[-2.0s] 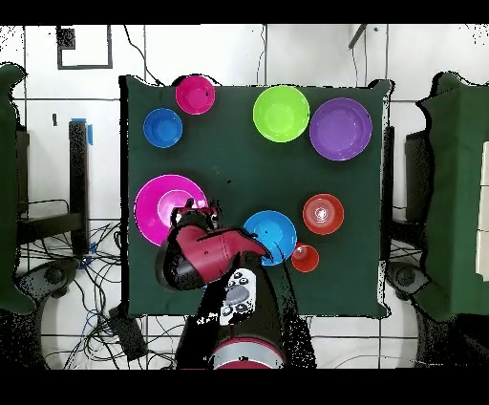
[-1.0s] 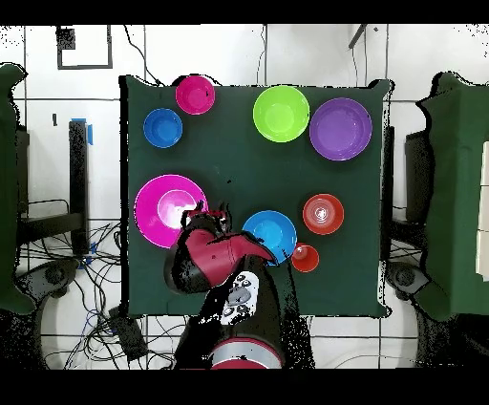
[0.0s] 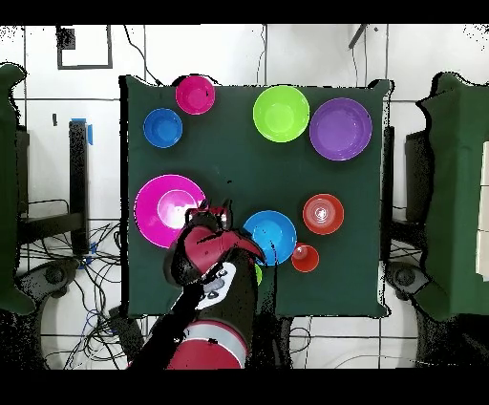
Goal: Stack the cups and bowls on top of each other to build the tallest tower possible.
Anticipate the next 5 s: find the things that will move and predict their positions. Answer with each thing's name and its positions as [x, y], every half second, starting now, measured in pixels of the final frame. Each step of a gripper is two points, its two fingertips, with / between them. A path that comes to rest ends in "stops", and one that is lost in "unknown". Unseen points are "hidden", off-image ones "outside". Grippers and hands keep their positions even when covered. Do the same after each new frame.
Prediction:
large magenta bowl: [171, 211] [176, 212] [175, 220] stops
gripper: [209, 199]/[224, 199] [214, 192]/[228, 192] [212, 185]/[226, 185] [213, 171]/[227, 172] [204, 164]/[219, 166] [195, 166]/[211, 168] [186, 173]/[202, 174] [184, 180]/[200, 181] [188, 185]/[204, 187] [186, 190]/[201, 191] [185, 187]/[201, 188]

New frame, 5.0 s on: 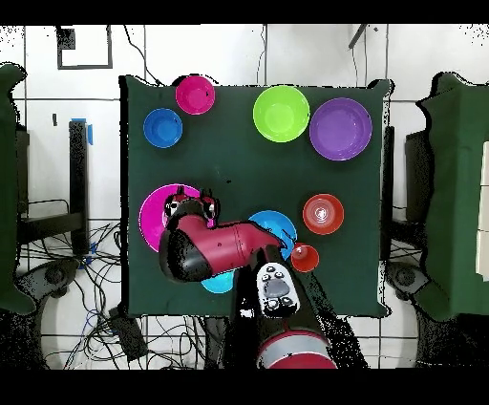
large magenta bowl: [175, 220] [175, 220] [175, 220] [175, 220] [175, 220] [175, 220] [174, 219] [176, 214] [183, 208] [183, 202] [188, 193]
gripper: [185, 186]/[201, 188] [196, 182]/[211, 184] [196, 186]/[211, 188] [186, 192]/[202, 194] [198, 198]/[213, 200] [196, 206]/[211, 208] [193, 196]/[207, 196] [196, 186]/[211, 186] [199, 178]/[214, 178] [201, 172]/[215, 171] [208, 165]/[223, 164]

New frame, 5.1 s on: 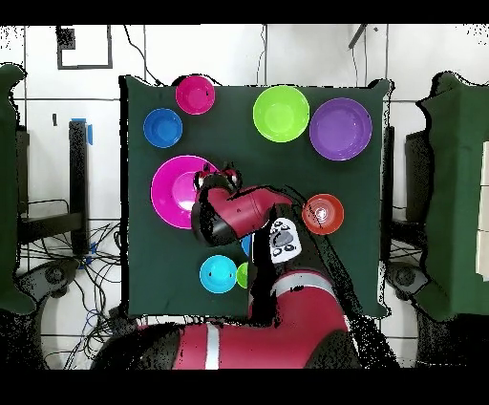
gripper: [210, 162]/[225, 161] [216, 152]/[231, 152] [209, 153]/[225, 153] [206, 156]/[221, 156] [220, 172]/[236, 173] [209, 190]/[224, 189] [201, 194]/[216, 191] [210, 191]/[225, 189] [221, 187]/[236, 185] [216, 190]/[231, 187] [216, 187]/[230, 184]

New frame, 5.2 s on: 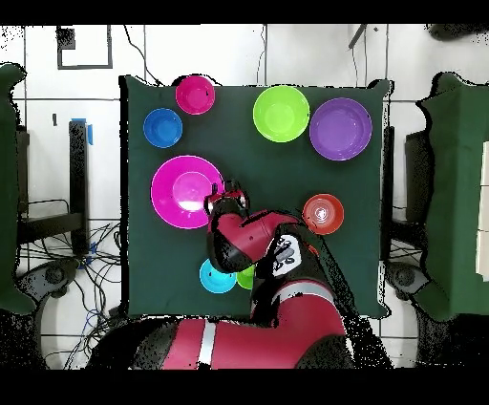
large magenta bowl: [188, 192] [188, 192] [189, 191] [191, 191] [190, 181] [189, 173] [195, 169] [217, 161] [206, 162] [192, 161] [190, 157]
gripper: [217, 184]/[231, 181] [218, 174]/[232, 172] [218, 172]/[232, 169] [220, 170]/[234, 167] [221, 173]/[227, 172] [223, 172]/[225, 172] [226, 162]/[227, 162] [255, 171]/[255, 171] [242, 163]/[242, 163] [227, 153]/[227, 153] [223, 150]/[223, 150]

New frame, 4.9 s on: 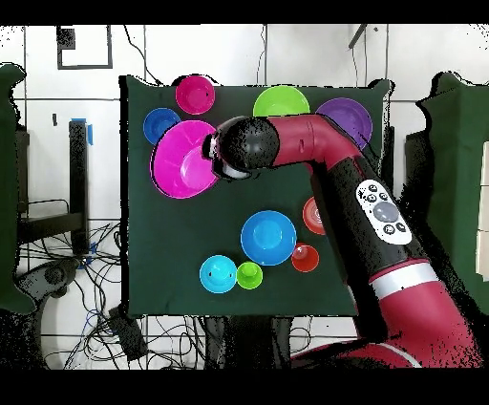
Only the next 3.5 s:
large magenta bowl: [187, 159] [202, 149] [243, 148] [273, 157] [289, 153] [286, 142] [273, 129] [266, 118]
gripper: [223, 150]/[223, 150] [244, 144]/[244, 144] [287, 144]/[287, 144] [308, 147]/[308, 147] [319, 133]/[319, 133] [309, 121]/[309, 121] [276, 104]/[276, 104] [267, 95]/[267, 95]

